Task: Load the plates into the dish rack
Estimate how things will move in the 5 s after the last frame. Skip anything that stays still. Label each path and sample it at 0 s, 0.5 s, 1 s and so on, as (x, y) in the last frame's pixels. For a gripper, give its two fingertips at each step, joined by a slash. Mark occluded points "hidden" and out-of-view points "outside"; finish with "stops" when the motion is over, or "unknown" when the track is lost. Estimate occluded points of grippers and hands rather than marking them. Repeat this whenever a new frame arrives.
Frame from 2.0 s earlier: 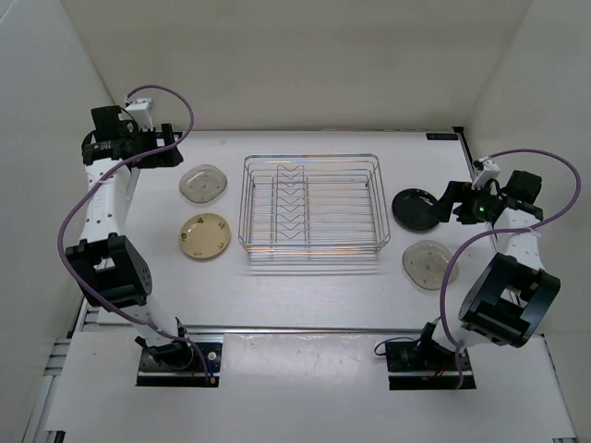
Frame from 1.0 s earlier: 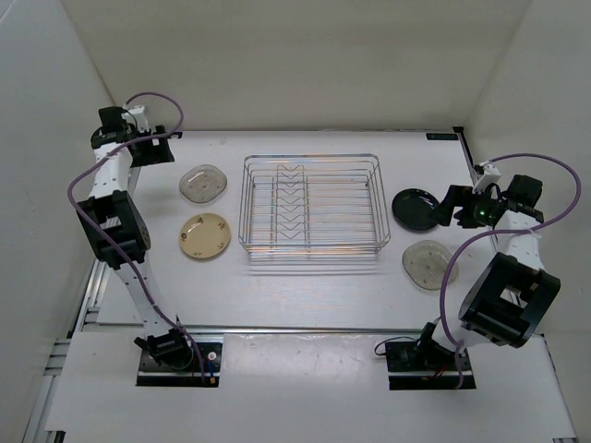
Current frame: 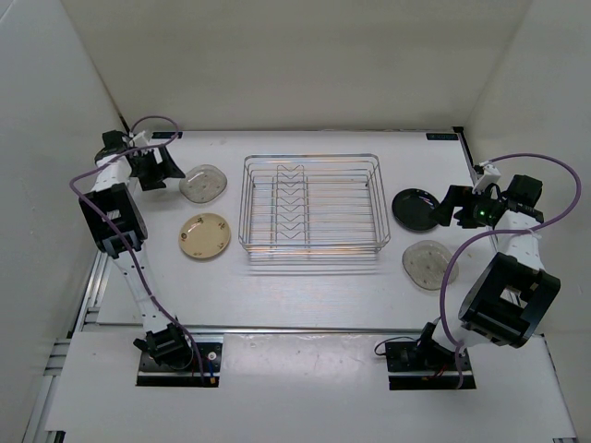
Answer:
clear glass plate: (203, 184) (203, 184) (203, 184) (203, 184) (204, 184) (207, 184) (207, 184) (192, 168) (207, 114) (242, 120) hidden
robot's left gripper: (167, 185)/(184, 176) (172, 188)/(188, 179) (177, 188)/(188, 181) (180, 189)/(187, 185) (184, 189)/(190, 185) (185, 189)/(189, 186) (192, 189)/(192, 189) (176, 173)/(176, 173) (174, 91)/(174, 91) (246, 105)/(246, 105) (289, 136)/(289, 136)

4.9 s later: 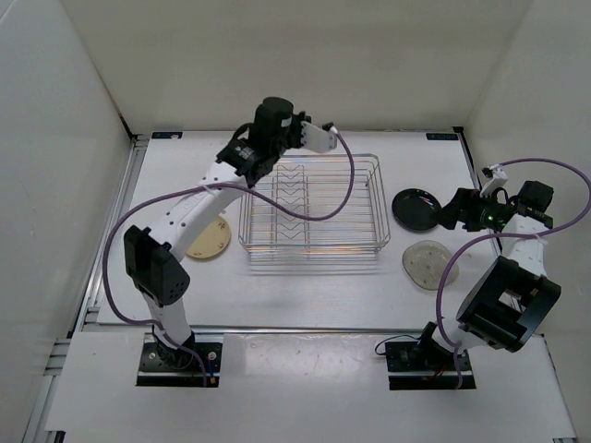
clear glass plate: hidden (284, 150) (285, 152) (286, 155) (285, 158) stops
robot's left gripper: (283, 114)/(283, 114) (294, 142)/(294, 142) (296, 139)/(296, 139) (297, 142)/(297, 142) (297, 148)/(297, 148) (295, 147)/(295, 147) (297, 154)/(297, 154) (297, 154)/(297, 154) (298, 150)/(298, 150) stops

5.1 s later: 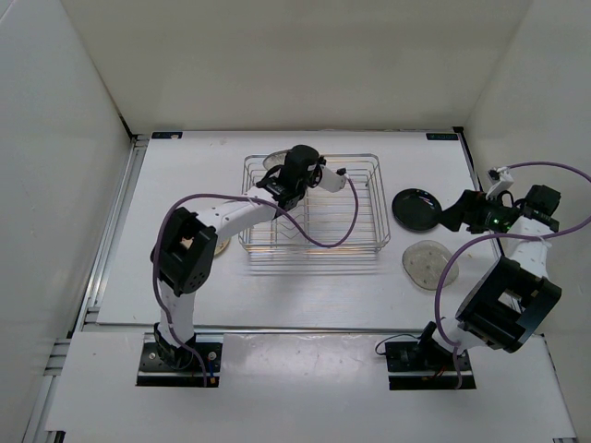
clear glass plate: (287, 163) (287, 168) (288, 176) stops
robot's left gripper: (298, 150)/(298, 150) (297, 156)/(297, 156) (297, 165)/(297, 165) (297, 160)/(297, 160) (296, 156)/(296, 159) (291, 147)/(291, 167) (209, 114)/(233, 133) (163, 168)/(191, 176) (154, 184)/(182, 188) (145, 198)/(172, 199) (148, 203)/(175, 204)
robot's right gripper: (435, 216)/(456, 216) (435, 216)/(456, 216) (435, 217)/(456, 217) (436, 217)/(457, 217) (436, 218)/(456, 218) (437, 218)/(457, 218) (445, 220)/(468, 225) (432, 201)/(454, 207) (426, 206)/(446, 212) (427, 206)/(442, 212) (432, 211)/(435, 212)

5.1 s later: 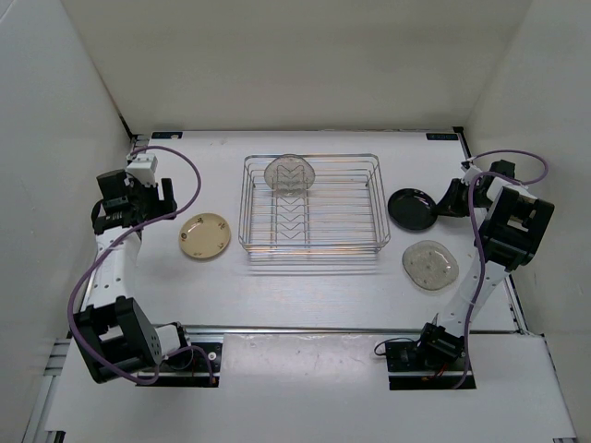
black plate: (412, 209) (422, 205) (421, 171) (396, 123) (336, 142) (299, 161) (293, 166) (291, 165) (286, 153) (286, 159) (289, 166)
robot's left gripper: (149, 203)/(175, 204) (150, 207)/(176, 208) (148, 209)/(176, 209) (148, 209)/(177, 210) (148, 209)/(177, 210) (147, 210)/(177, 211) (147, 211)/(176, 212) (146, 211)/(176, 212) (146, 212)/(176, 213) (140, 214)/(170, 214) (140, 214)/(169, 214)
robot's right gripper: (433, 211)/(435, 212) (434, 213)/(434, 213) (477, 158)/(477, 158) (402, 110)/(402, 110) (341, 130)/(341, 130) (301, 151)/(301, 151) (297, 156)/(297, 156) (295, 156)/(295, 156) (290, 139)/(290, 139) (291, 144)/(291, 144) (294, 150)/(294, 150)

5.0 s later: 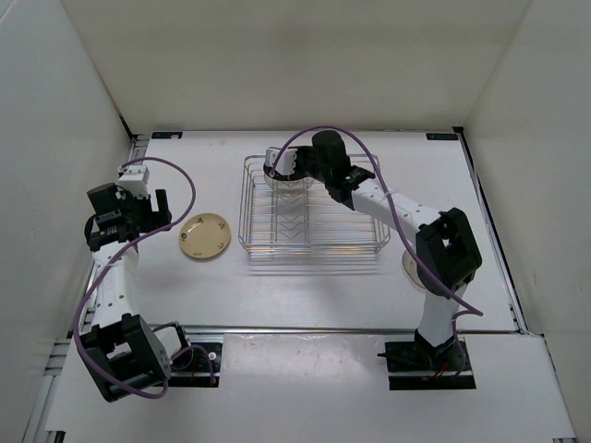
black plate: (289, 166) (288, 165) (288, 170) (289, 178) stops
robot's left gripper: (140, 214)/(169, 214) (139, 215)/(169, 214) (138, 215)/(167, 215) (136, 216)/(166, 215) (136, 215)/(166, 215) (135, 215)/(165, 215) (135, 215)/(165, 215) (140, 216)/(170, 216) (156, 216)/(180, 216) (166, 233)/(185, 228) (170, 236)/(185, 231)
robot's right gripper: (294, 150)/(294, 150) (294, 148)/(294, 148) (295, 153)/(295, 153) (294, 167)/(294, 167) (294, 171)/(294, 171) (293, 171)/(293, 171) (298, 173)/(300, 164) (302, 171)/(309, 146) (373, 117)/(397, 89) (431, 162)/(467, 149) (424, 181)/(458, 172)

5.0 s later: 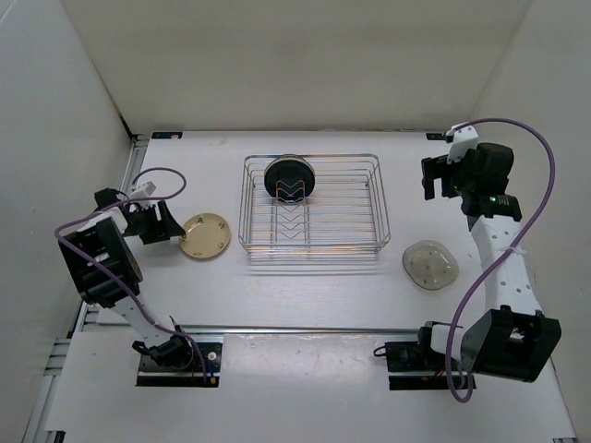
beige patterned plate: (204, 235) (204, 235) (205, 235) (208, 237) (196, 215) (183, 175) (238, 164) (272, 166) (279, 170) (288, 173) (285, 177)
robot's left gripper: (170, 236)/(185, 231) (178, 231)/(193, 228) (183, 230)/(191, 229) (186, 236)/(190, 235) (189, 237)/(189, 237) (158, 154)/(158, 154) (234, 154)/(234, 154) (272, 148)/(272, 148) (283, 155)/(283, 155) (298, 164)/(298, 164) (296, 158)/(296, 159)
robot's right gripper: (424, 181)/(458, 172) (422, 186)/(456, 178) (425, 187)/(459, 180) (427, 185)/(462, 178) (427, 189)/(461, 182) (424, 197)/(457, 191) (423, 200)/(455, 195) (418, 209)/(450, 203) stops

